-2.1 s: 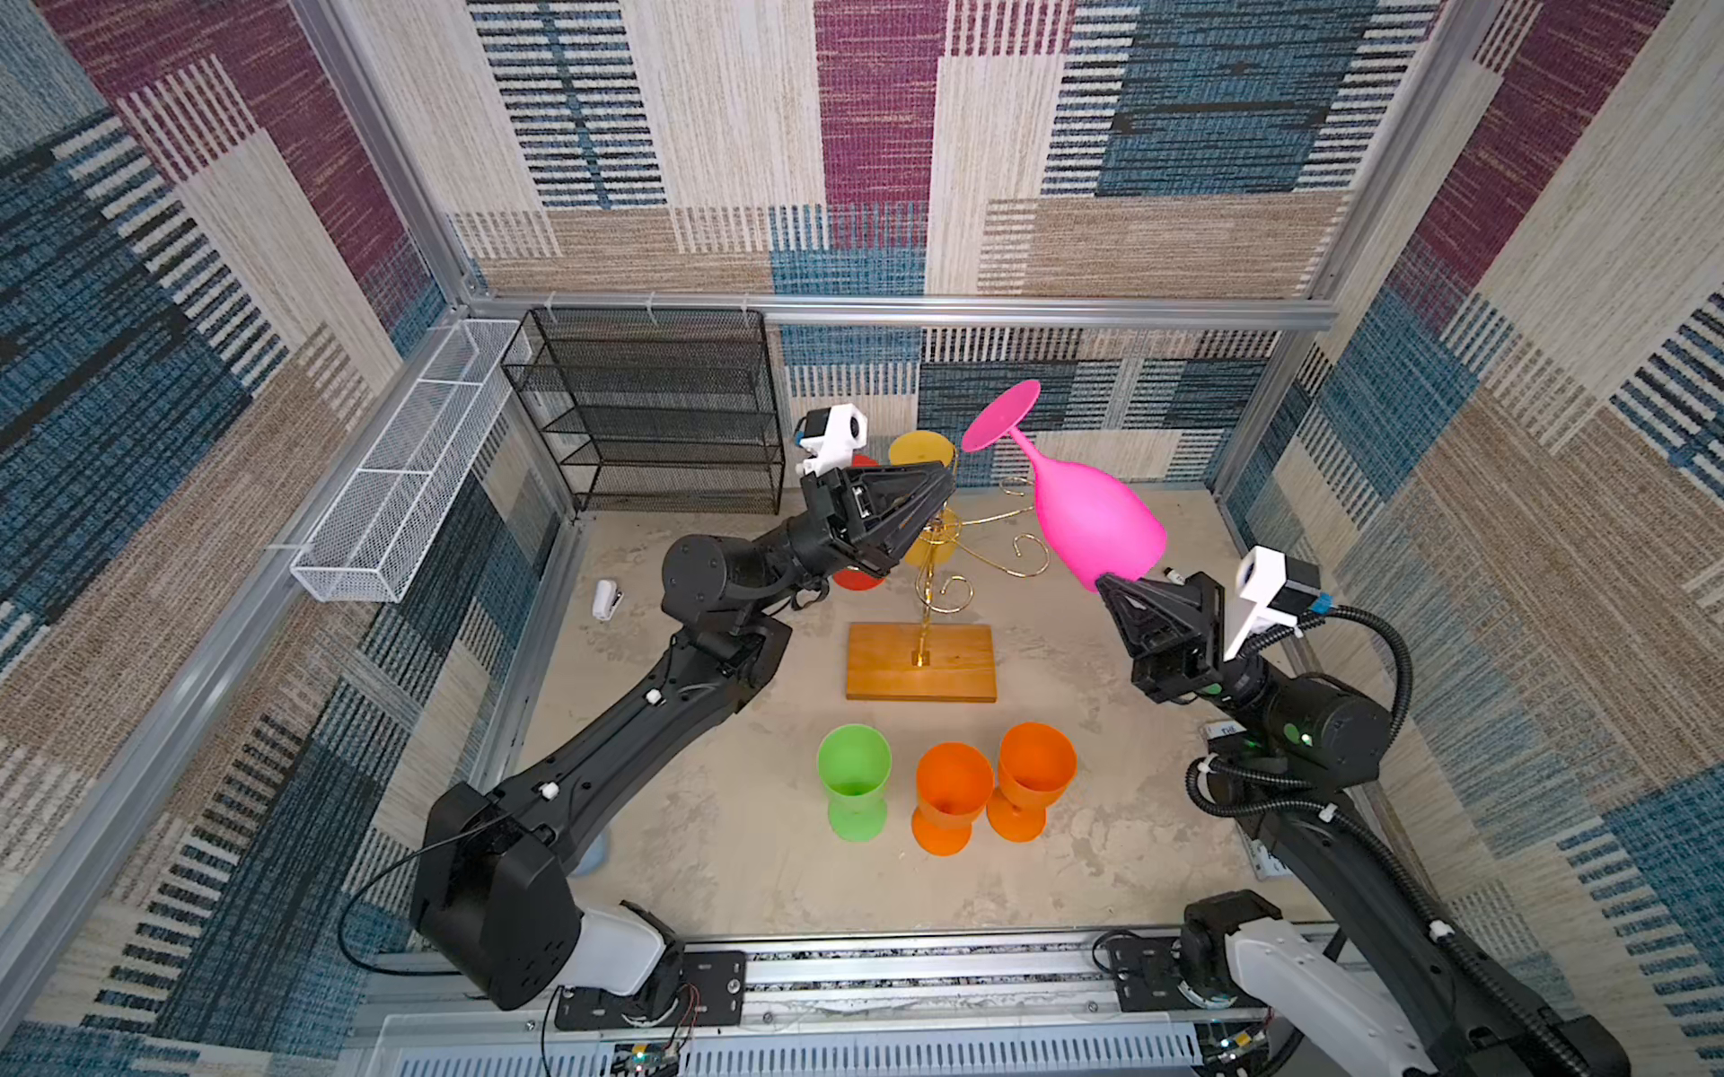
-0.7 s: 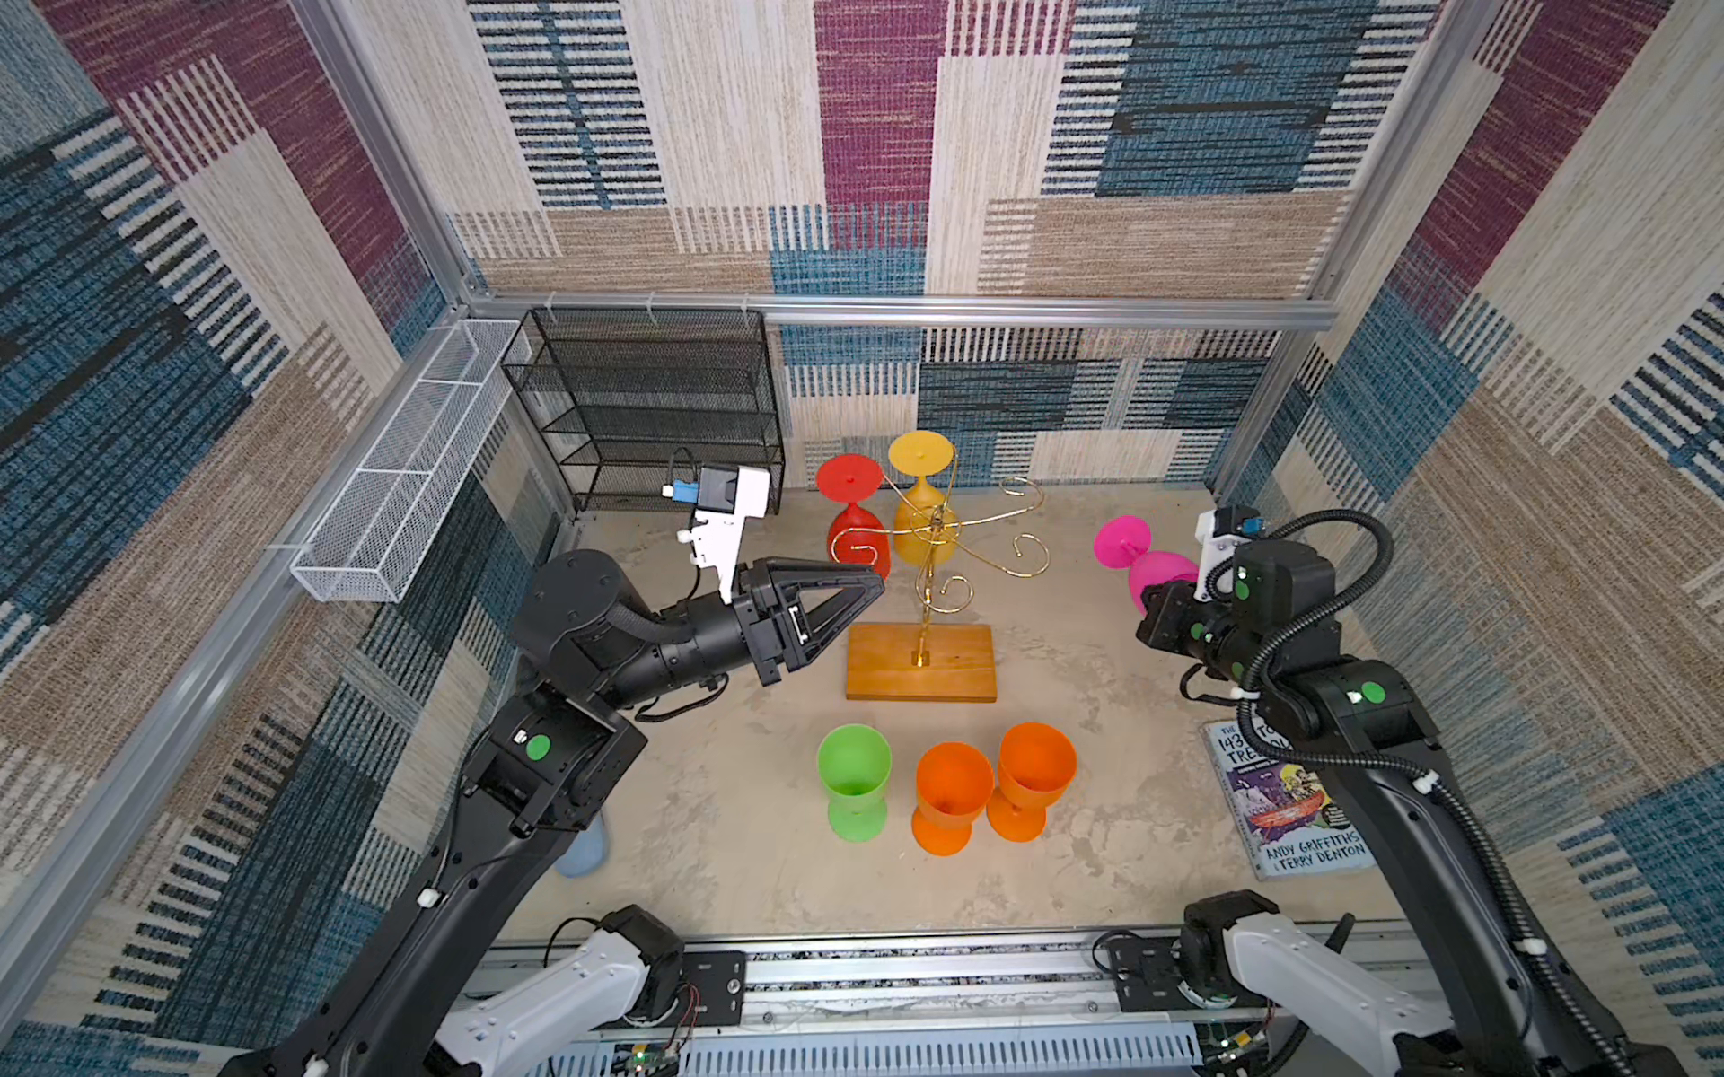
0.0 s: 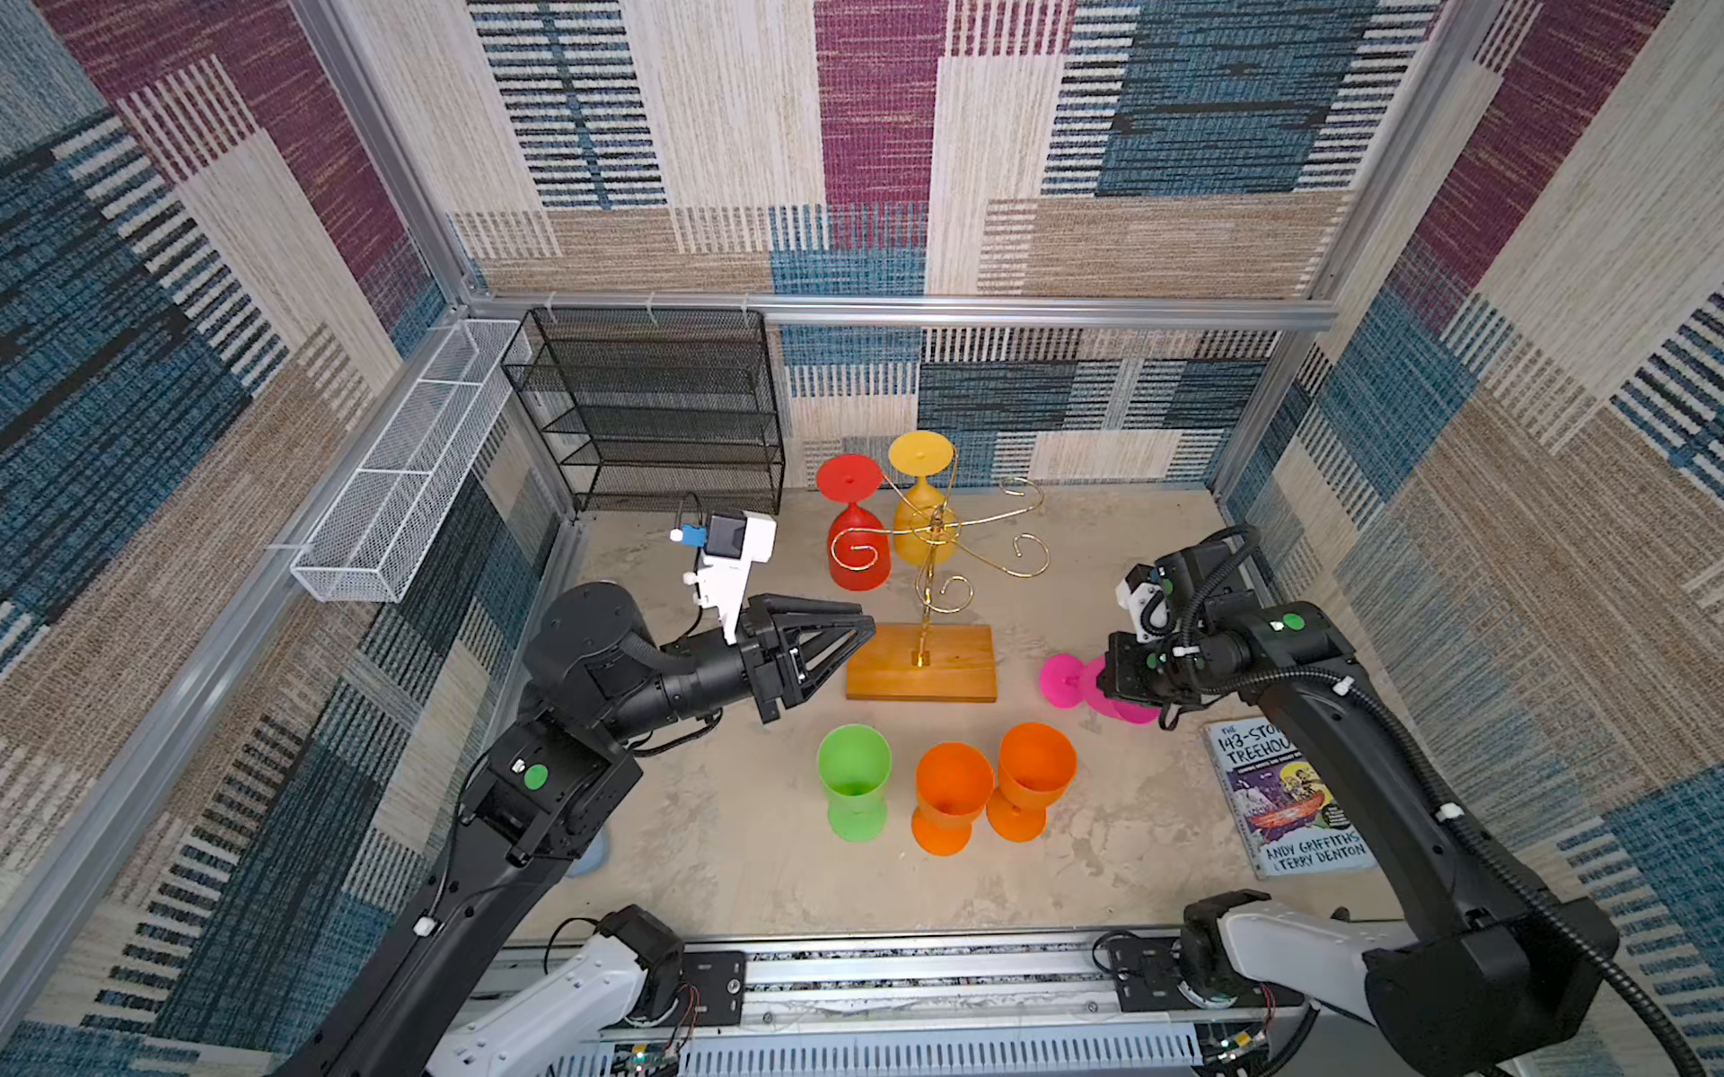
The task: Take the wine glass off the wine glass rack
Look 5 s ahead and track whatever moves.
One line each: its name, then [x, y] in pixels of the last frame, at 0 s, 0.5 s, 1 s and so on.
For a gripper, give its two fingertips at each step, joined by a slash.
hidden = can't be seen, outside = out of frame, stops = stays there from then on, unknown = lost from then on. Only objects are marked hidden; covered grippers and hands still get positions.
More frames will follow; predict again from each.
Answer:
robot's left gripper: [862, 612]/[873, 625] [870, 621]/[880, 634] [879, 626]/[889, 639] [882, 623]/[891, 635] [884, 625]/[893, 637] [881, 620]/[891, 633] [812, 539]/[832, 542] [803, 508]/[815, 493] [813, 493]/[823, 478] [821, 483]/[827, 473] [824, 479]/[827, 473]
robot's right gripper: [1098, 682]/[1100, 683] [1084, 700]/[1086, 700] [1082, 711]/[1084, 711] [1079, 699]/[1092, 699] [1079, 689]/[1100, 690] [1088, 652]/[1123, 655] [1127, 630]/[1167, 636] [1116, 606]/[1146, 604] [1110, 598]/[1139, 596] stops

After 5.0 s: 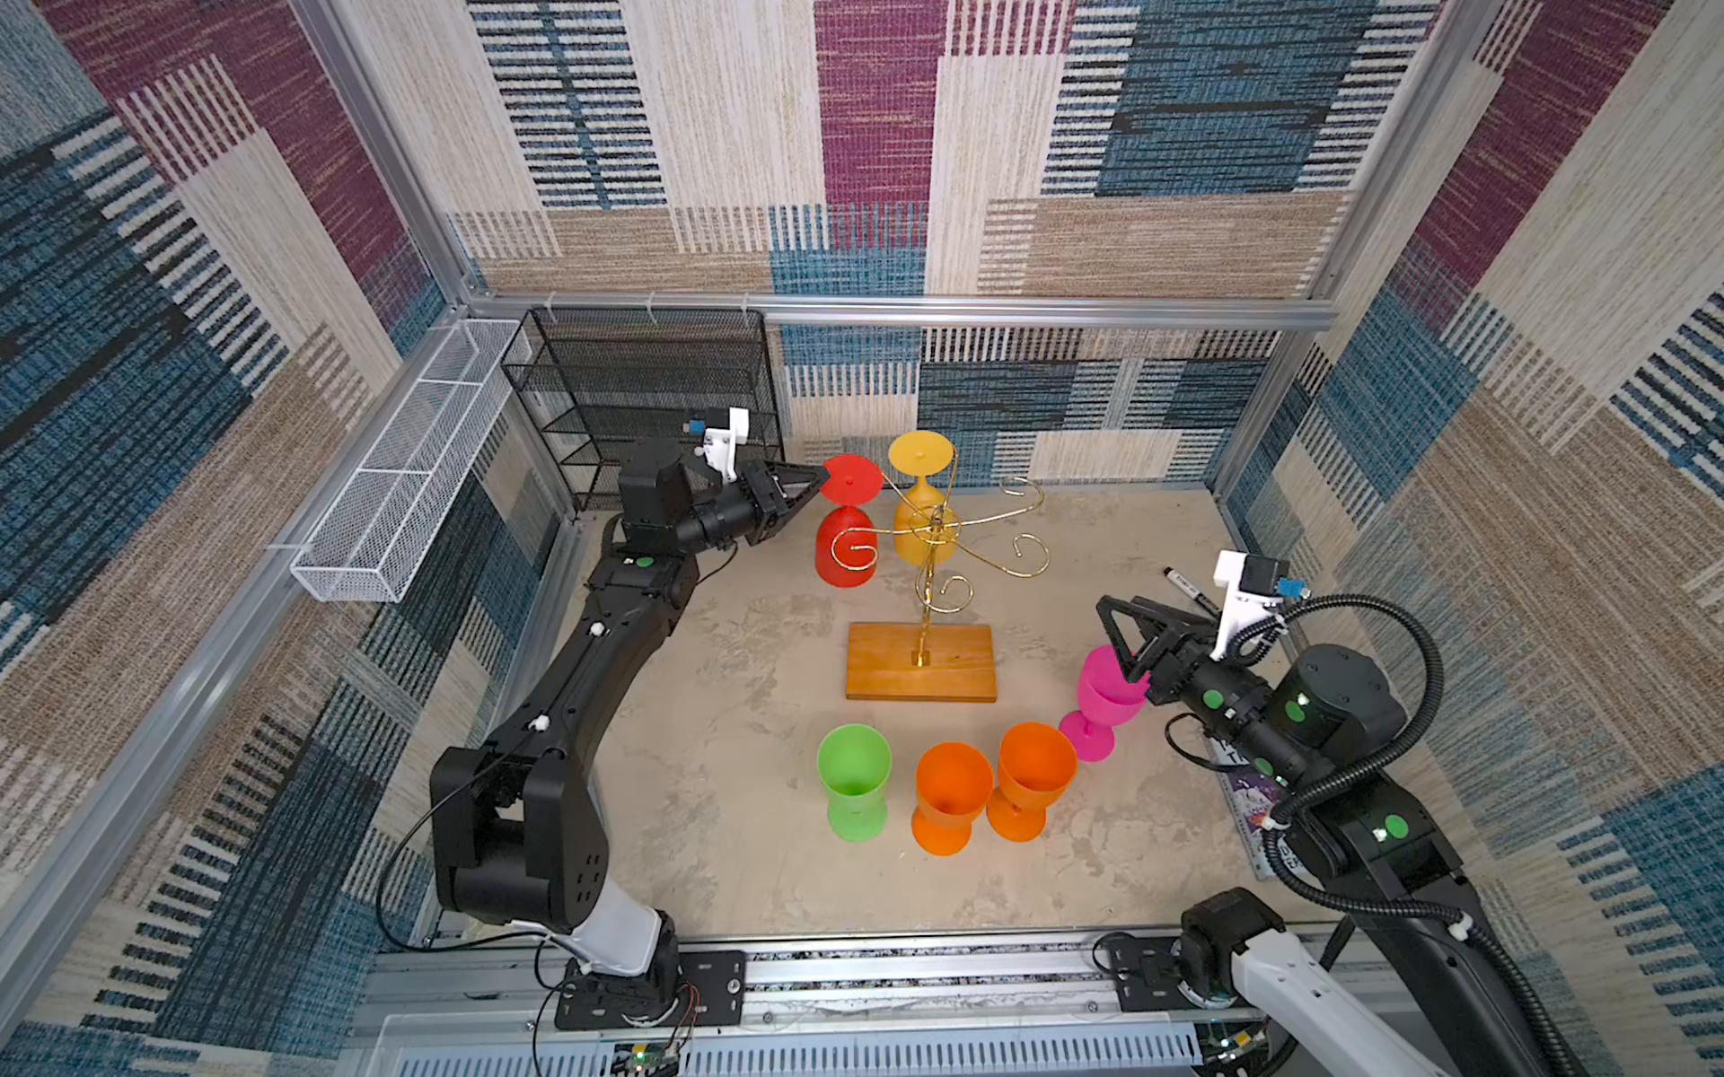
red wine glass: [849, 525] [851, 509] [849, 501] [857, 493] [878, 500] [869, 518] [831, 530] [754, 489] [876, 437] [943, 454] [964, 471]
robot's left gripper: [824, 479]/[827, 473] [825, 474]/[825, 473] [814, 465]/[815, 464] [822, 456]/[823, 455] [850, 461]/[851, 459] [844, 485]/[845, 483] [800, 496]/[800, 495] [702, 469]/[702, 468] [784, 429]/[782, 429] [847, 446]/[844, 445] [857, 461]/[854, 460]
robot's right gripper: [1099, 602]/[1128, 603] [1098, 604]/[1127, 605] [1104, 606]/[1134, 608] [1103, 610]/[1133, 612] [1099, 611]/[1130, 613] [1096, 613]/[1126, 615] [1097, 614]/[1127, 617] [1105, 615]/[1133, 613] [1073, 588]/[1089, 557] [1075, 574]/[1078, 528] [1052, 542]/[1047, 492]

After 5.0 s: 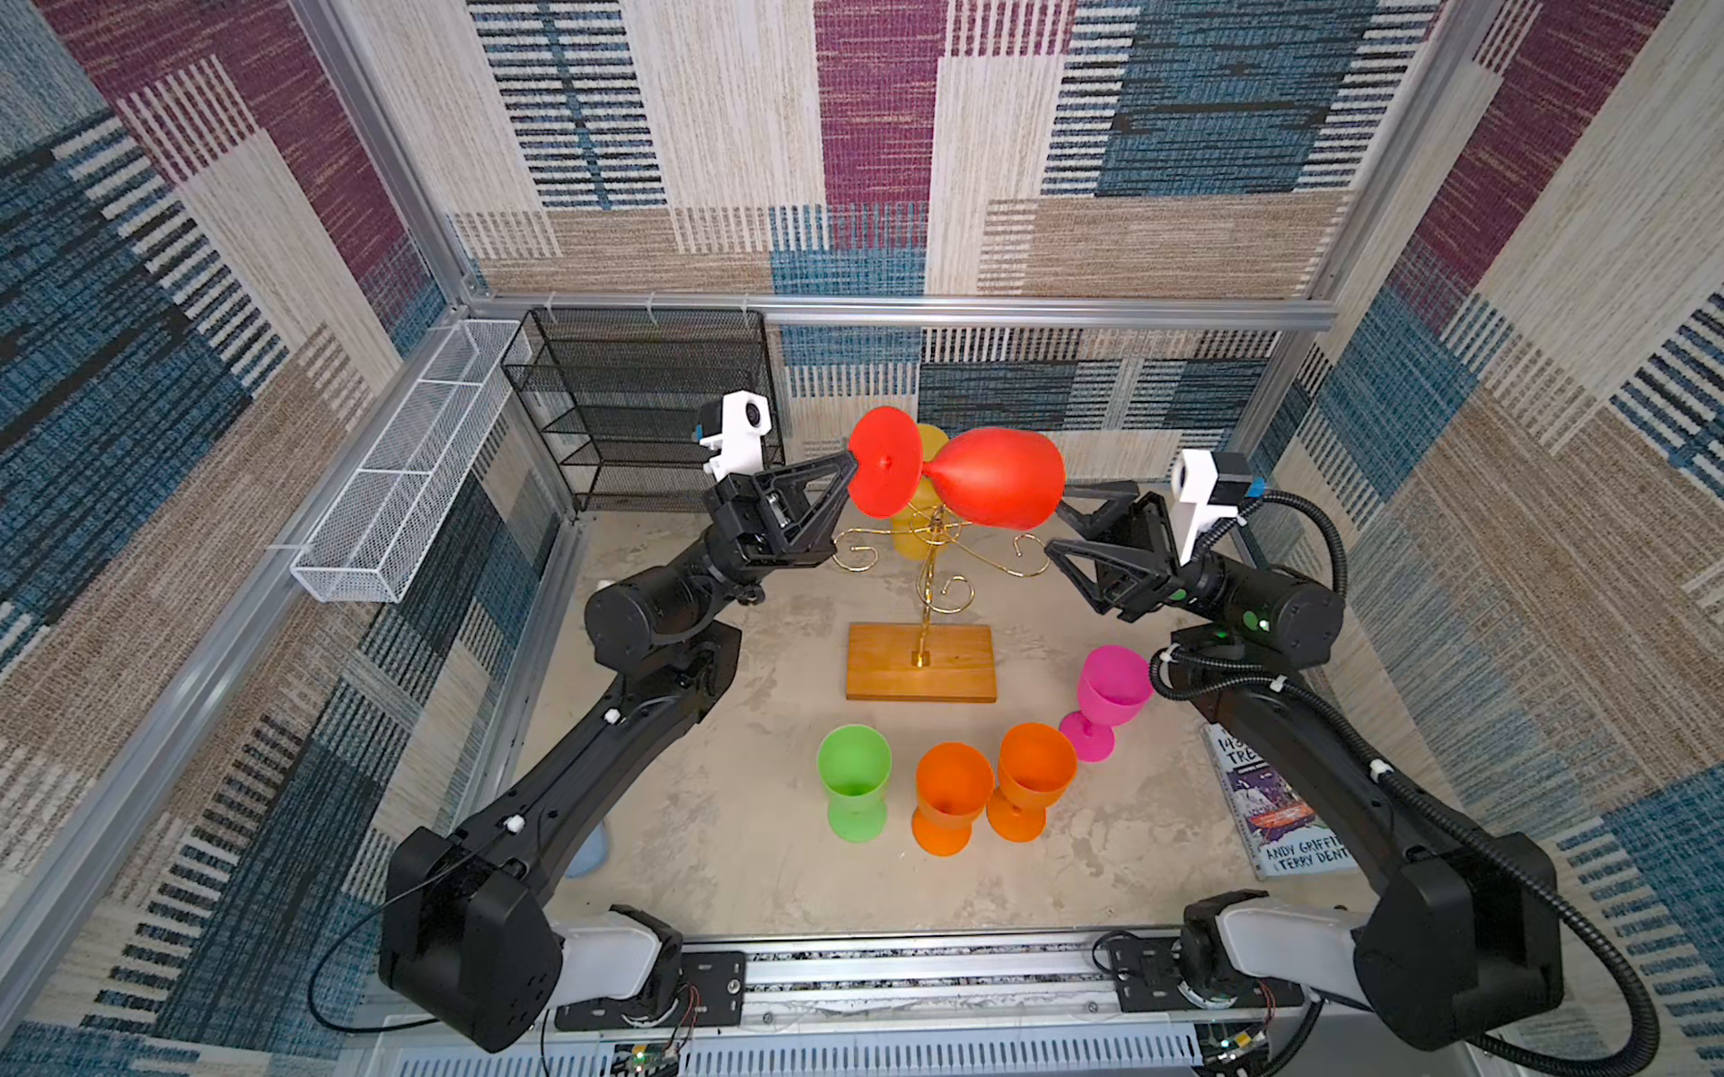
red wine glass: [964, 471] [973, 474] [975, 474] [980, 475] [994, 473] [1023, 443] [1071, 396] [1129, 405] [1191, 451] [1163, 527] [1134, 596]
robot's left gripper: [857, 461]/[854, 460] [867, 462]/[865, 462] [874, 460]/[871, 459] [874, 459]/[871, 458] [872, 450]/[870, 449] [889, 457]/[866, 447] [900, 471]/[877, 462] [909, 488]/[889, 483] [894, 545]/[893, 556] [883, 585]/[887, 599] [888, 596]/[892, 609]
robot's right gripper: [1052, 542]/[1047, 492] [1039, 528]/[1030, 488] [1033, 523]/[1026, 500] [1036, 524]/[1032, 511] [1041, 536]/[1041, 532] [1061, 514]/[1061, 511] [1082, 452]/[1083, 450] [1148, 418]/[1150, 417] [1188, 462]/[1190, 462] [1150, 533]/[1153, 533] [1126, 589]/[1128, 589]

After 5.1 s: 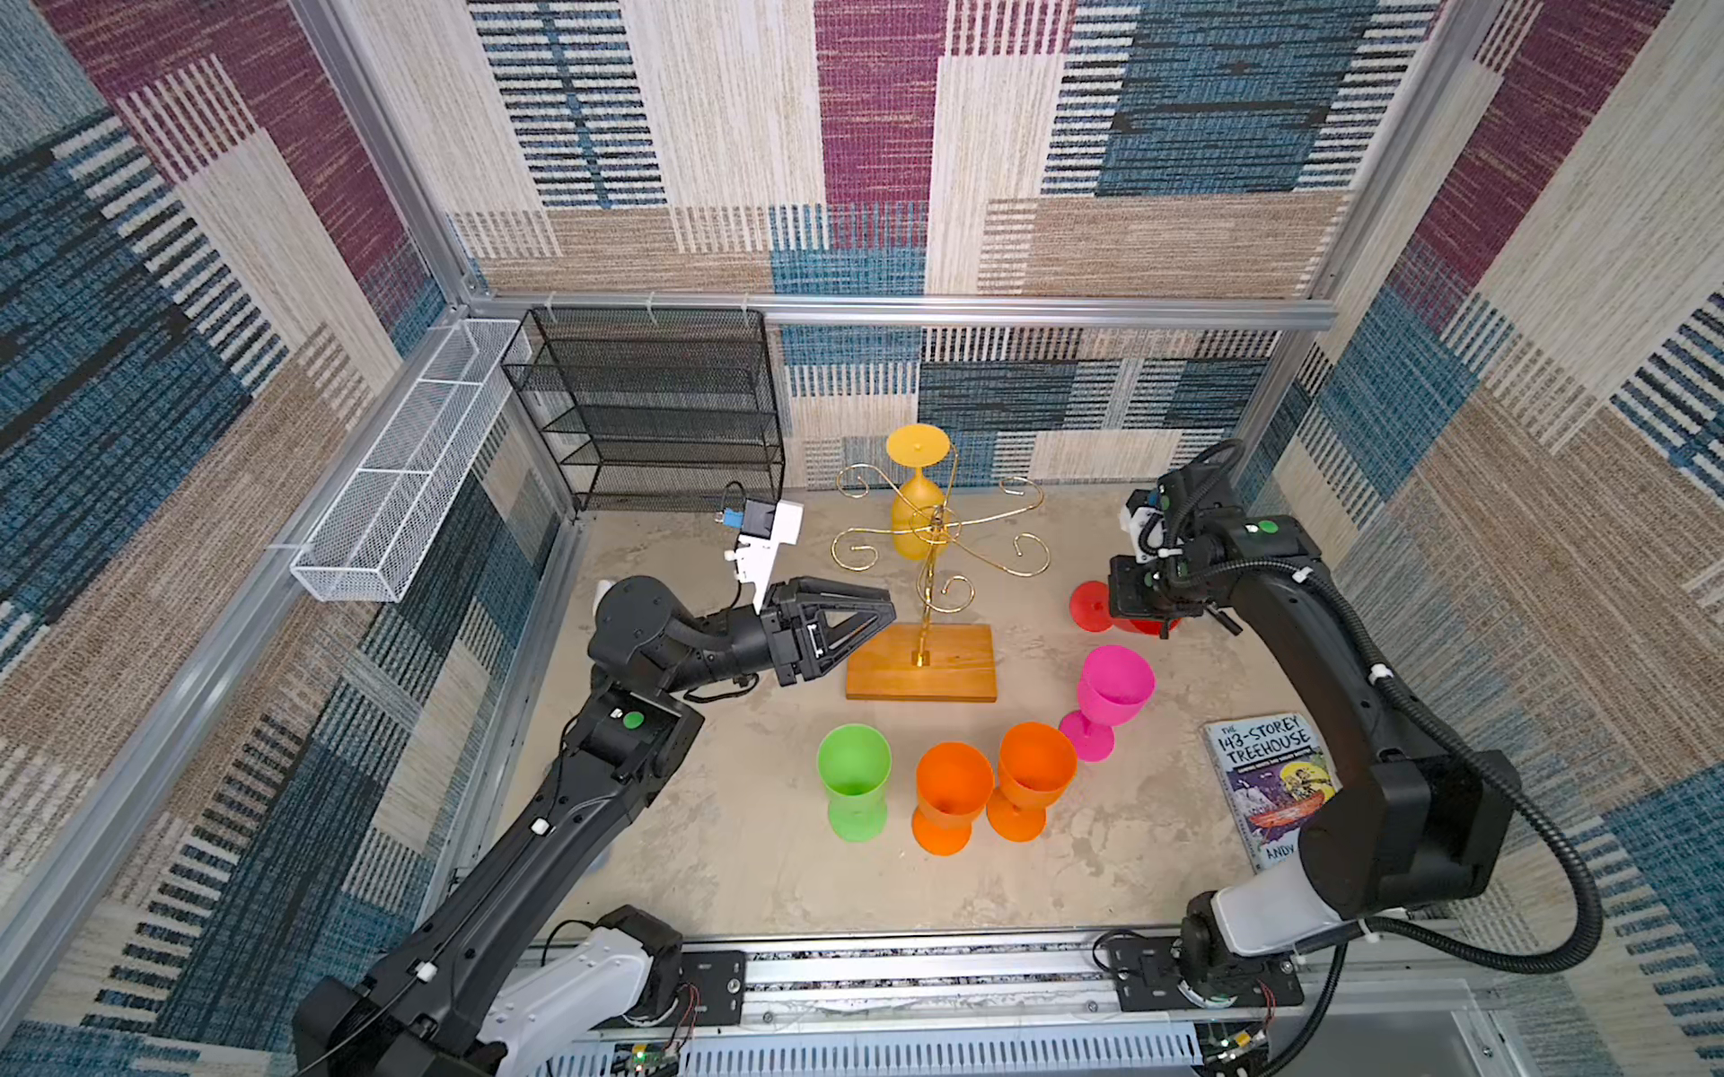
red wine glass: [1129, 609] [1123, 614] [1114, 615] [1105, 614] [1100, 613] [1097, 611] stops
robot's left gripper: [888, 597]/[892, 611] [890, 601]/[893, 614] [891, 602]/[894, 615] [896, 604]/[898, 616] [897, 605]/[899, 615] [898, 605]/[899, 615] [899, 608]/[900, 618] [899, 608]/[900, 618] [899, 601]/[901, 611] [868, 485]/[883, 487] [858, 422]/[878, 417]
robot's right gripper: [1113, 602]/[1116, 602] [1103, 614]/[1106, 614] [1094, 607]/[1096, 607] [1084, 614]/[1086, 614] [1089, 605]/[1091, 605] [1080, 606]/[1082, 606] [1069, 611]/[1078, 610] [1066, 598]/[1085, 597] [1069, 573]/[1091, 571] [1107, 569]/[1151, 565] [1130, 572]/[1182, 560]

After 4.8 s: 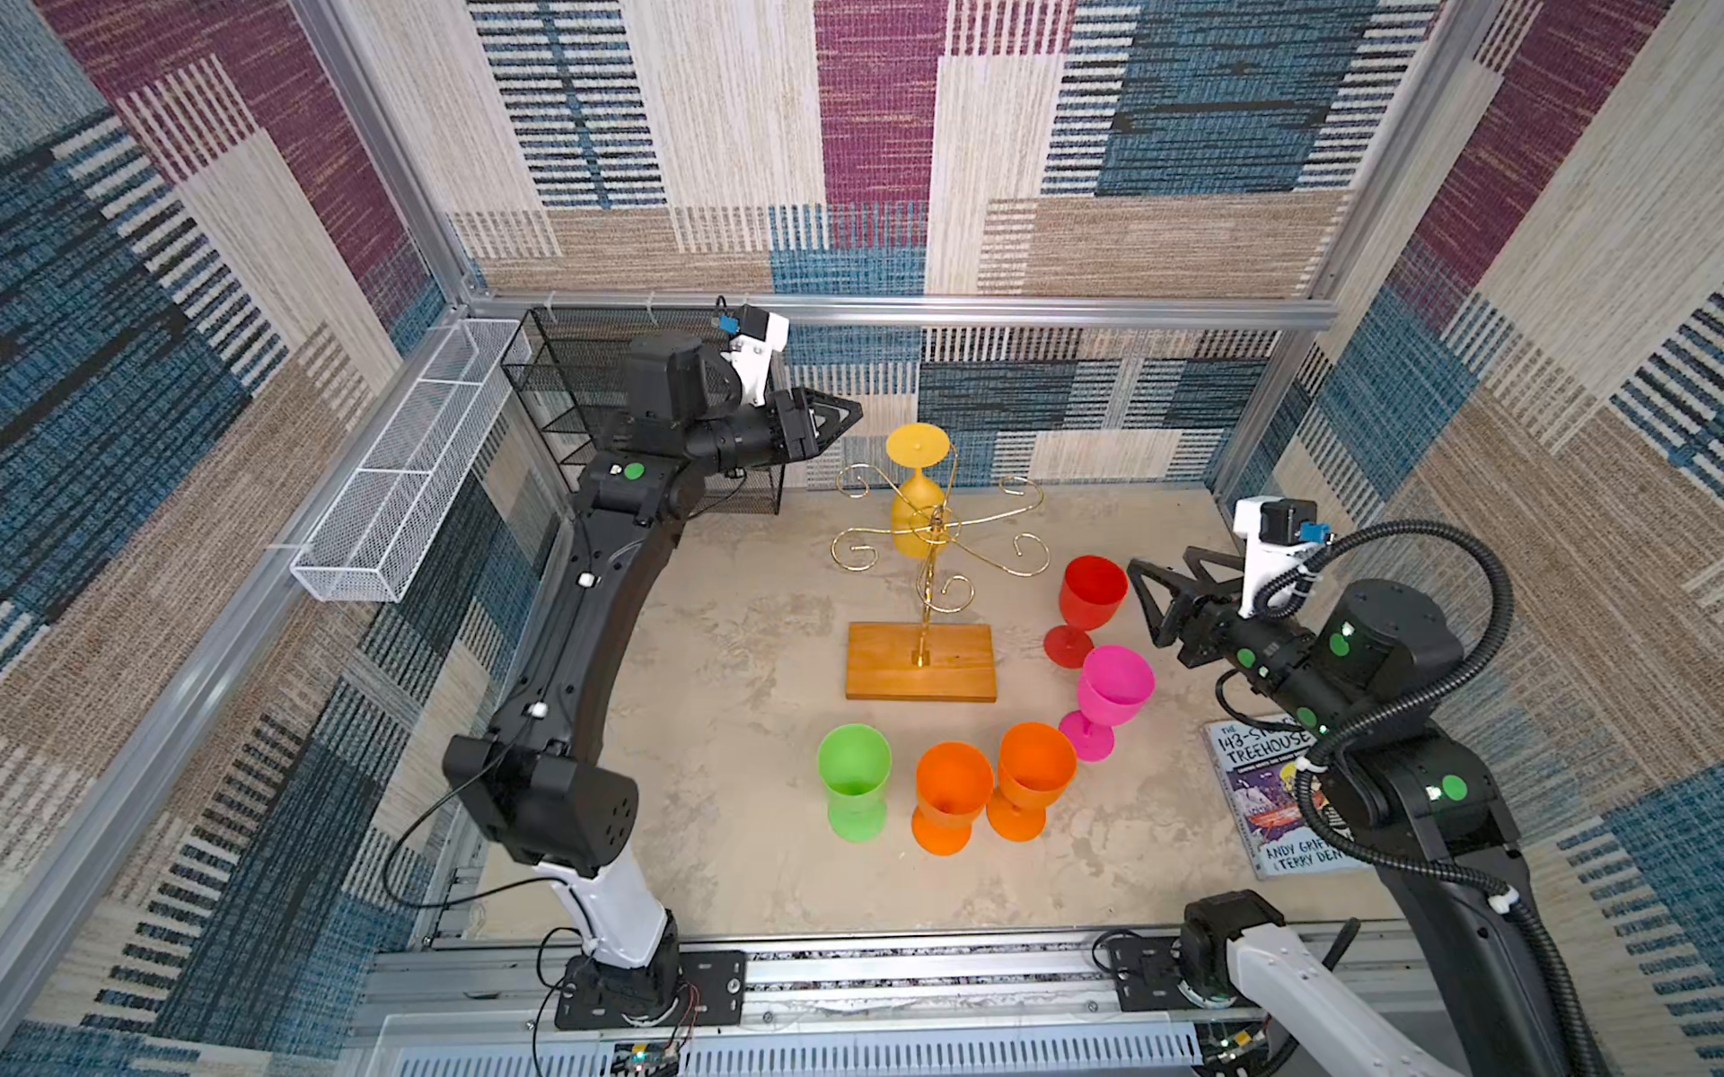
yellow wine glass: [919, 495] [922, 495] [924, 495] [924, 495] [924, 495] [924, 495] [922, 480] [924, 462] [931, 458] [939, 459] [930, 472]
robot's left gripper: [841, 417]/[862, 412] [867, 450]/[885, 444] [869, 448]/[884, 441] [876, 430]/[888, 422] [894, 440]/[907, 432] [900, 440]/[909, 434] [904, 440]/[906, 439] [905, 424]/[905, 423] [904, 415]/[905, 414] [916, 419]/[917, 417] [913, 431]/[913, 431]
robot's right gripper: [1130, 565]/[1182, 553] [1133, 575]/[1185, 562] [1128, 580]/[1180, 568] [1123, 584]/[1174, 572] [1119, 584]/[1169, 572] [1115, 583]/[1165, 572] stops

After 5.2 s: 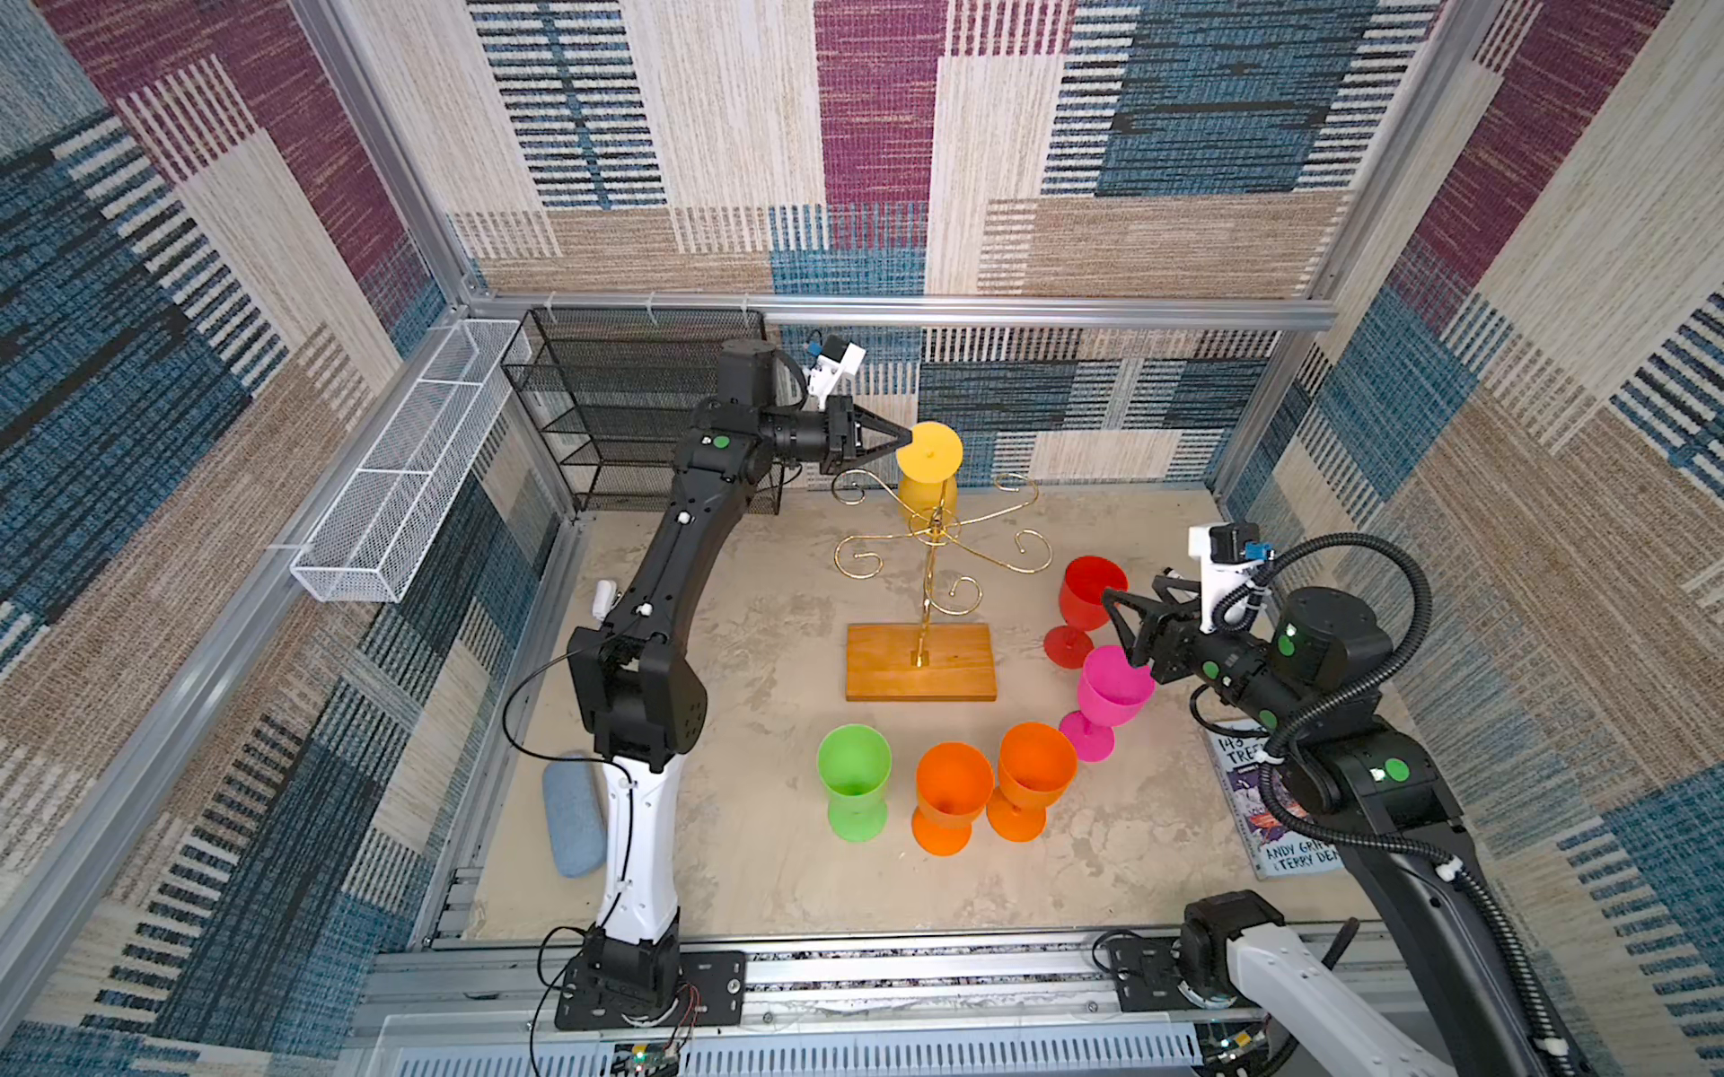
yellow wine glass: [927, 477] [920, 481] [902, 474] [897, 473] [891, 472] [881, 471] [857, 460] [840, 410] [865, 351] [936, 362] [1007, 433]
robot's left gripper: [910, 438]/[911, 438] [898, 439]/[899, 438] [883, 434]/[884, 433] [880, 429]/[880, 428] [873, 434]/[873, 434] [863, 431]/[864, 430] [837, 431]/[838, 430] [815, 375]/[815, 374] [799, 316]/[799, 316] [865, 345]/[863, 345] [915, 411]/[913, 411]
robot's right gripper: [1104, 594]/[1152, 582] [1103, 597]/[1150, 585] [1099, 602]/[1146, 590] [1098, 603]/[1144, 590] [1094, 605]/[1140, 592] [1093, 608]/[1138, 595] [1093, 611]/[1139, 598] [1109, 608]/[1156, 595] [1118, 598]/[1165, 586] [1103, 599]/[1134, 571] [1109, 583]/[1132, 536]

